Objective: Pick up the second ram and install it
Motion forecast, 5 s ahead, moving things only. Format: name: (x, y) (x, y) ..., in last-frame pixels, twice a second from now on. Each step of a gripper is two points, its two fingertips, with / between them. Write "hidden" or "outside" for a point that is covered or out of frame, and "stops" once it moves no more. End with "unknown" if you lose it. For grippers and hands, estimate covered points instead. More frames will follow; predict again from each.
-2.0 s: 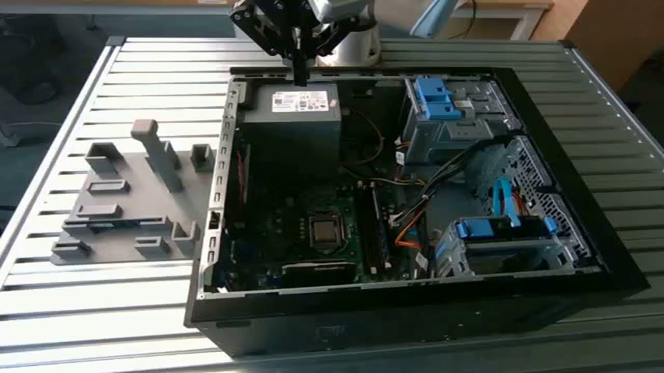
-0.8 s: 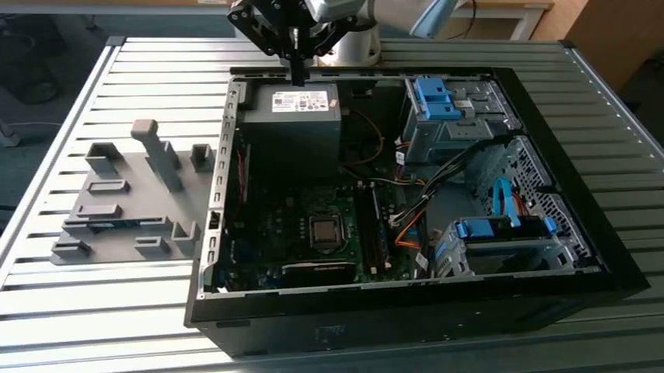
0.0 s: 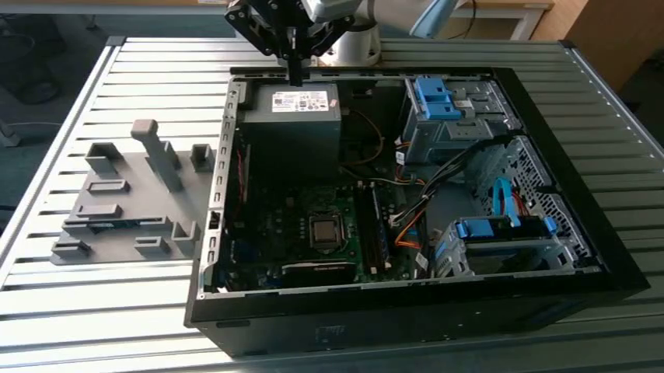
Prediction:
gripper: (298, 86)/(298, 86) (295, 86)/(294, 86) (294, 86)/(293, 86) (293, 86)/(293, 86) (292, 86)/(292, 86) (289, 86)/(289, 86) stops

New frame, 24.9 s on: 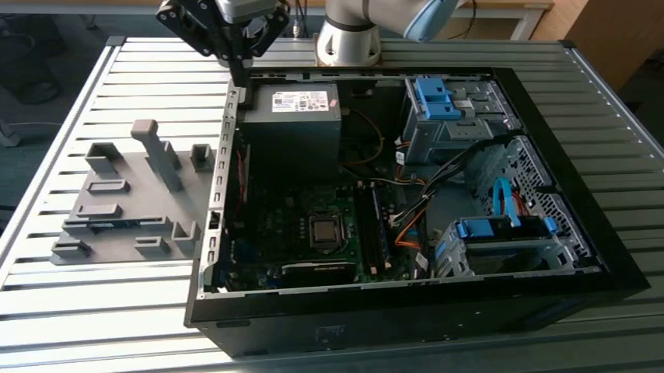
gripper: (245, 86)/(244, 86) (244, 86)/(243, 86) (243, 86)/(242, 86) (241, 86)/(241, 86) (240, 86)/(239, 86) (236, 86)/(236, 86) (233, 86)/(233, 86) (230, 86)/(230, 86) (228, 86)/(228, 86) stops

